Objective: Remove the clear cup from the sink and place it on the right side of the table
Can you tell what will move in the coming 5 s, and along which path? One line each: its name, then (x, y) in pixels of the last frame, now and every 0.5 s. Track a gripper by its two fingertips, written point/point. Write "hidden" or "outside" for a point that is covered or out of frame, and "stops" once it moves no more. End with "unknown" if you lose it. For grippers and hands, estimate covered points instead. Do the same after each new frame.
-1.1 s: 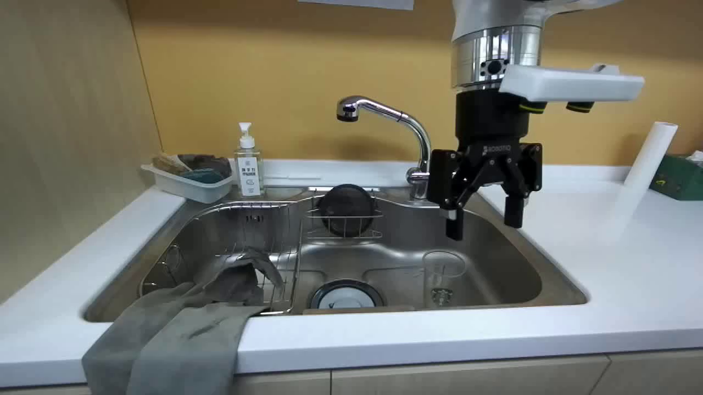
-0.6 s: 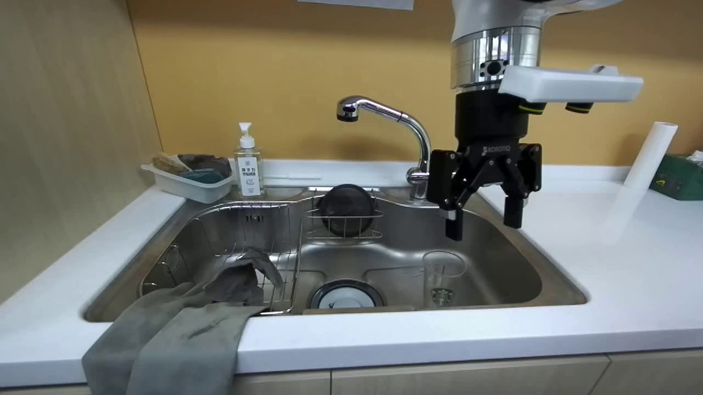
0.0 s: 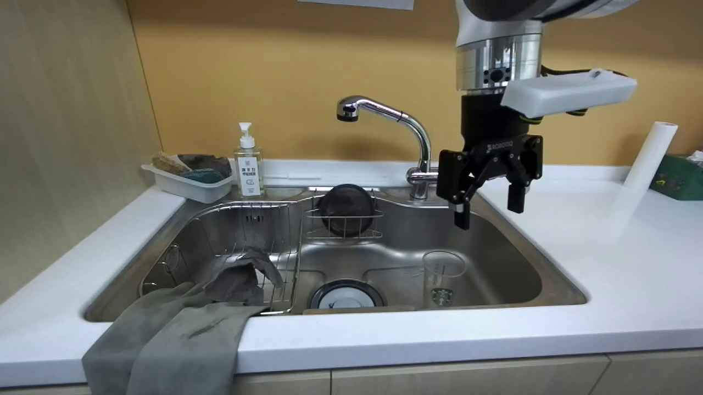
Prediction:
clear plastic cup: (443, 281) (443, 281) (443, 281) (443, 281) (443, 281) (443, 281) (443, 281) (441, 281) (438, 272) (441, 239) (476, 184)
gripper: (511, 211)/(463, 225) (519, 203)/(481, 217) (489, 219)/(458, 228) (486, 226)/(456, 236) (485, 247)/(457, 258) (479, 255)/(451, 267) (471, 267)/(448, 277) (458, 270)/(449, 274) (452, 266)/(451, 266) (457, 230)/(456, 230) (500, 170)/(498, 170)

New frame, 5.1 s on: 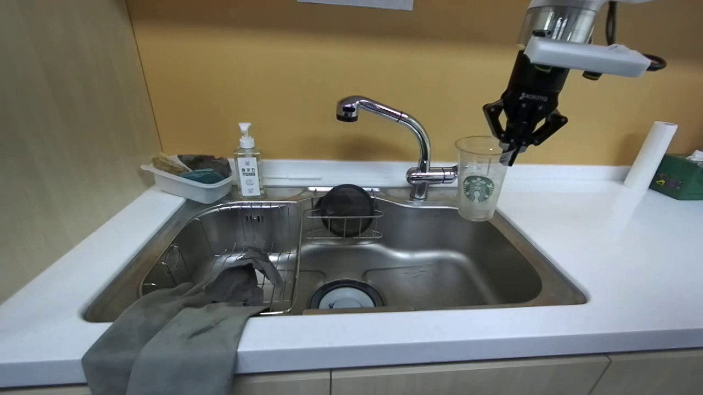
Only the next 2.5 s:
clear plastic cup: (481, 177) (499, 177) (545, 178) (568, 198) (577, 212) (582, 217)
gripper: (505, 166)/(503, 166) (514, 166)/(512, 166) (575, 172)/(572, 171) (602, 195)/(599, 194) (606, 210)/(604, 209) (615, 220)/(613, 219)

